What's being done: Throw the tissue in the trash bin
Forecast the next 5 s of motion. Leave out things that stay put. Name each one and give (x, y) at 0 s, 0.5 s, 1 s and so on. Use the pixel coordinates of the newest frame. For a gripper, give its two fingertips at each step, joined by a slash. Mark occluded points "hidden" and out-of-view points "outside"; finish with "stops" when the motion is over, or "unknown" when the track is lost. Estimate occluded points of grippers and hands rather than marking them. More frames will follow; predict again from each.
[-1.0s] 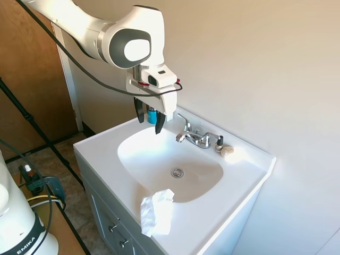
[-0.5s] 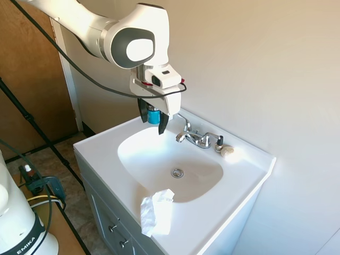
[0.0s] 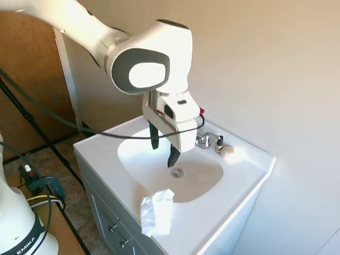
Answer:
white crumpled tissue: (157, 212) (157, 212) (157, 212) (157, 213) (157, 216) (160, 217) (161, 216) (167, 201) (148, 144) (122, 100) (104, 94)
gripper: (171, 162)/(157, 145) (172, 194)/(158, 173) (168, 204)/(154, 183) (167, 213)/(153, 192) (165, 217)/(151, 196) (162, 209)/(155, 199) (159, 205)/(158, 203) (165, 192)/(165, 192) (147, 131)/(147, 131) (119, 89)/(119, 89) (102, 85)/(102, 85)

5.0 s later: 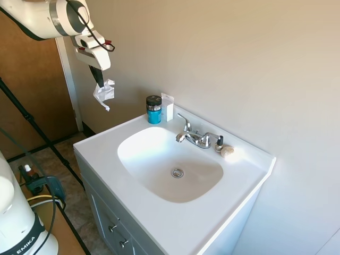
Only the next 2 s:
white crumpled tissue: (104, 94) (103, 109) (103, 114) hidden hidden
gripper: (102, 85)/(102, 85) (101, 102)/(101, 102) (101, 108)/(101, 108) (104, 109)/(101, 107) (109, 102)/(103, 99)

